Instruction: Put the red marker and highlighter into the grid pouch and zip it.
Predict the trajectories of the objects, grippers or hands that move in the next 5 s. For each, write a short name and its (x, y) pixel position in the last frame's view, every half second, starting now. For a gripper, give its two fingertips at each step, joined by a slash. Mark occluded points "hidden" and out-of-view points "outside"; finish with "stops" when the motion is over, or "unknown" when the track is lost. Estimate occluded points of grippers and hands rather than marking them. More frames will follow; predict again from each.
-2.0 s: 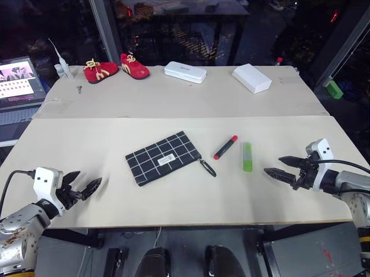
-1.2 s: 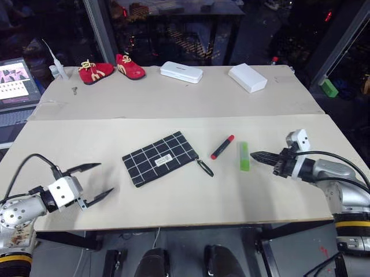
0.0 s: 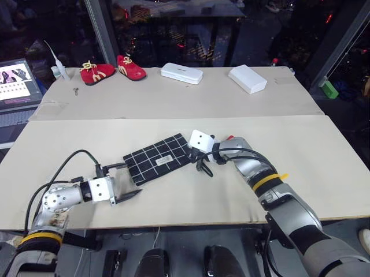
black grid pouch: (161, 159) (161, 159) (162, 155) (163, 151) (164, 148) (165, 144) (165, 144) (165, 143) (166, 142) (168, 141) (171, 143)
left gripper: (134, 163)/(142, 189) (145, 156)/(154, 181) (152, 162)/(155, 171) (155, 162)/(156, 165) (155, 158)/(156, 160) (155, 154)/(157, 156) (155, 152)/(157, 154) (155, 150)/(157, 153) (157, 148)/(158, 151) (159, 149)/(160, 151) (160, 149)/(162, 151)
right gripper: (185, 155)/(187, 154) (186, 155)/(187, 154) (188, 153)/(189, 151) (189, 151)/(193, 148) (192, 150)/(200, 144) (194, 148)/(207, 140) (186, 154)/(195, 148) (177, 157)/(182, 153) (166, 157)/(168, 155) (158, 157)/(160, 155) (165, 168)/(168, 161)

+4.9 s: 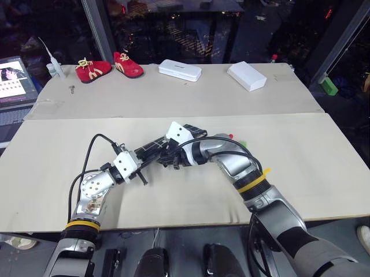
green highlighter: (244, 156) (244, 156) (244, 156) (244, 156) (242, 148) (240, 134) (237, 120) (211, 137) hidden hidden hidden
right gripper: (156, 161)/(159, 157) (198, 194)/(202, 176) (230, 165)/(245, 157) (233, 160)/(250, 154) (232, 152)/(247, 147) (232, 139)/(243, 132) (231, 126)/(238, 118) (211, 142)/(214, 133) (196, 150)/(198, 141) (178, 153)/(179, 146) (171, 156)/(173, 146)

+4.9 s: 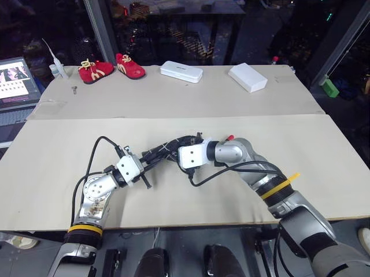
black grid pouch: (171, 149) (174, 148) (174, 147) (171, 147) (169, 148) (169, 149) (169, 147) (170, 147) (171, 147) (169, 147) (160, 148)
red and black marker: (223, 147) (221, 147) (220, 147) (220, 147) (220, 148) (222, 153) (229, 152) (224, 142) (209, 144) hidden hidden
right gripper: (165, 157)/(166, 148) (195, 153)/(198, 138) (216, 153)/(218, 135) (218, 155)/(218, 139) (215, 156)/(216, 143) (213, 157)/(213, 150) (217, 153)/(218, 148) (211, 144)/(211, 139) (194, 146)/(194, 141) (177, 150)/(177, 146) (165, 156)/(165, 152)

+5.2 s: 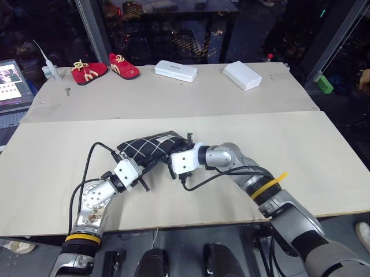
black grid pouch: (155, 149) (158, 147) (160, 146) (162, 146) (164, 145) (169, 147) (172, 148) (173, 144) (181, 147) (184, 148) (186, 148)
red and black marker: hidden hidden hidden hidden (197, 134) hidden hidden hidden (185, 144) (188, 145) hidden
left gripper: (161, 155)/(163, 158) (163, 151)/(164, 154) (162, 151)/(164, 153) (160, 152)/(162, 154) (159, 153)/(161, 155) (162, 151)/(164, 154) (164, 153)/(165, 155) (167, 152)/(169, 154) (171, 152)/(172, 155) (173, 153)/(175, 155) (175, 152)/(176, 154)
right gripper: (161, 159)/(161, 155) (166, 155)/(166, 151) (170, 150)/(170, 146) (176, 143)/(176, 139) (183, 136)/(183, 132) (178, 144)/(178, 140) (172, 152)/(172, 147) (172, 153)/(172, 142) (215, 167)/(217, 148) (172, 173)/(182, 161) (168, 165)/(175, 157)

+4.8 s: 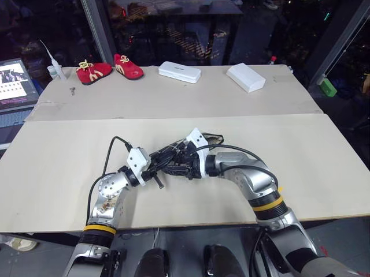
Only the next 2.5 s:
black grid pouch: (186, 148) (186, 148) (187, 148) (197, 152) (210, 162) (209, 169)
left gripper: (175, 152)/(176, 154) (175, 152)/(176, 155) (174, 153)/(176, 155) (180, 155)/(182, 158) (192, 159)/(194, 170) (186, 154)/(194, 173)
right gripper: (161, 169)/(171, 158) (179, 158)/(181, 155) (203, 155)/(205, 152) (233, 164)/(238, 158) (256, 179)/(268, 167) (262, 173)/(276, 163)

